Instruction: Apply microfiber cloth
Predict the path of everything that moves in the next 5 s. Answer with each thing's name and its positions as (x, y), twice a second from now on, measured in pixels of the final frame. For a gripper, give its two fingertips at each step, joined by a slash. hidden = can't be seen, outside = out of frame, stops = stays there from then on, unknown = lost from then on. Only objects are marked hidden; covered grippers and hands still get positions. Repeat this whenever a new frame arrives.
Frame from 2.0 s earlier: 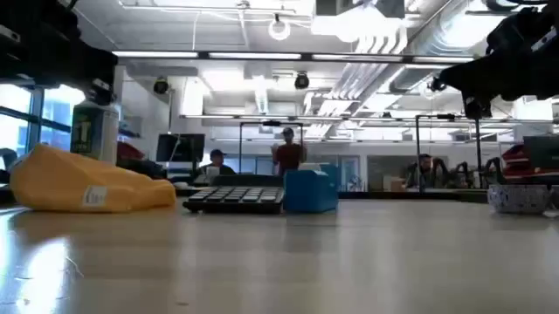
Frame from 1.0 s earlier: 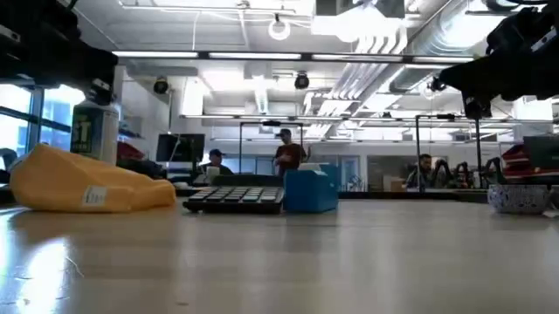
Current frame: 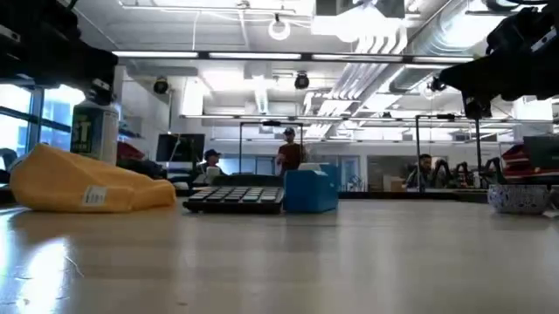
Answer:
left gripper: (115, 58)/(118, 61) (103, 30)/(106, 32) (91, 1)/(94, 3) (98, 0)/(101, 2) (126, 0)/(129, 2) (142, 2)/(145, 5) (143, 1)/(146, 4) (158, 0)/(161, 2) (198, 0)/(201, 2) (246, 1)/(249, 2) (285, 1)/(287, 3)
right gripper: (439, 78)/(441, 74) (439, 78)/(441, 74) (439, 78)/(441, 74) (438, 65)/(441, 59) (437, 35)/(439, 29) outside outside outside outside outside outside

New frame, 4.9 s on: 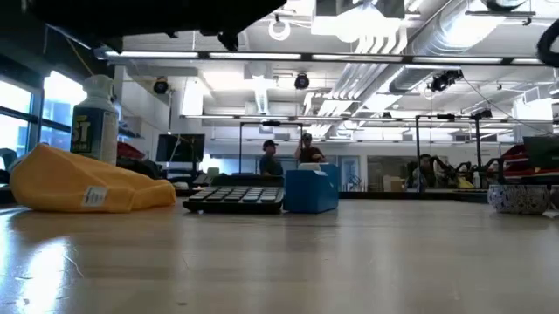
tablet in teal case: hidden (507, 222) (480, 220) (445, 226) (179, 235) (170, 235) (170, 235) (173, 235) (186, 223) (209, 178) (229, 116)
left gripper: (285, 1)/(286, 3) (286, 1)/(288, 3) (293, 26)/(293, 32) (279, 124)/(272, 122) (194, 159)/(203, 157) (128, 155)/(152, 157) (123, 181)/(155, 184) (132, 223)/(162, 215) (149, 225)/(176, 215) (165, 217)/(188, 206) (179, 156)/(195, 148)
right gripper: outside (478, 209)/(485, 212) (500, 163)/(507, 167) (480, 206)/(487, 209) (416, 177)/(429, 187) (333, 167)/(361, 196) (294, 192)/(324, 235) (276, 190)/(303, 232) (264, 178)/(293, 221) (243, 148)/(266, 181) (249, 88)/(264, 110)

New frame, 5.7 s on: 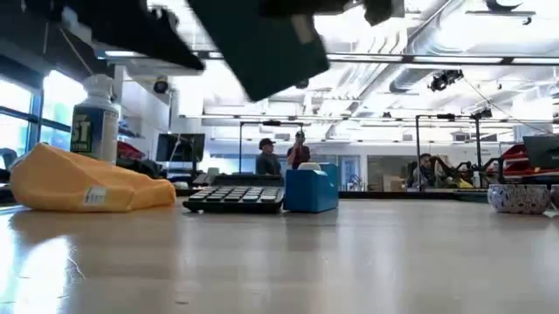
tablet in teal case: (257, 31) (317, 22) (313, 19) (294, 18) (276, 17) (261, 15) stops

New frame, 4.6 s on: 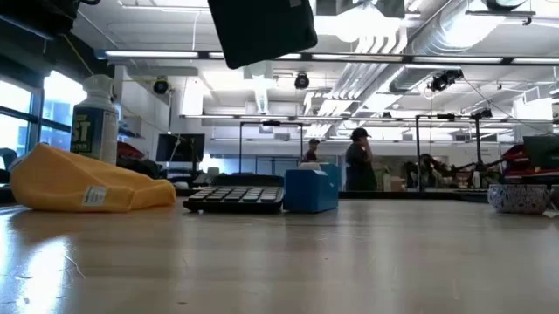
tablet in teal case: (260, 14) (260, 14) (260, 14) (260, 14) (260, 14) (260, 13) (260, 12) (259, 10) (257, 10) (232, 9) (197, 10)

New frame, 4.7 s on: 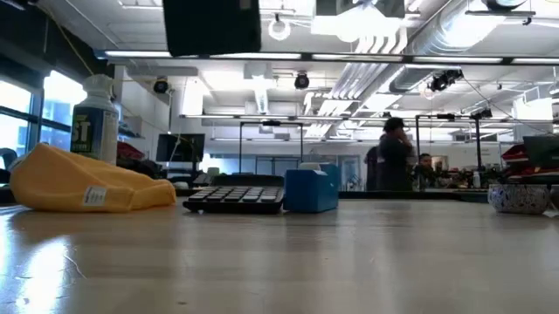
tablet in teal case: (212, 10) (187, 10) (207, 34) (216, 32) (225, 31) (234, 29) (248, 34) (247, 36) (247, 37) (261, 34) (324, 37)

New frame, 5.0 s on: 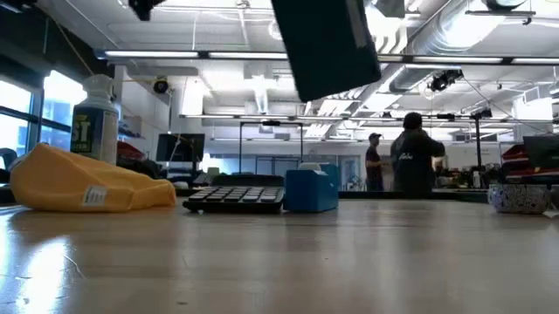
tablet in teal case: (324, 37) (328, 44) (330, 47) (332, 49) (335, 52) (338, 54) (341, 56) (339, 57) (337, 58) (336, 54) (345, 57)
dust spray can: (94, 141) (94, 141) (94, 141) (94, 141) (94, 141) (94, 141) (94, 141) (102, 137) (110, 133) (112, 104) (110, 81)
left gripper: outside (110, 20)/(165, 20) (115, 32)/(139, 29) (92, 50)/(97, 48) (78, 62)/(88, 62) (86, 71)/(99, 69) (93, 81)/(110, 77) (98, 81)/(112, 76) (103, 82)/(114, 75) (106, 47)/(120, 40) (112, 14)/(133, 9)

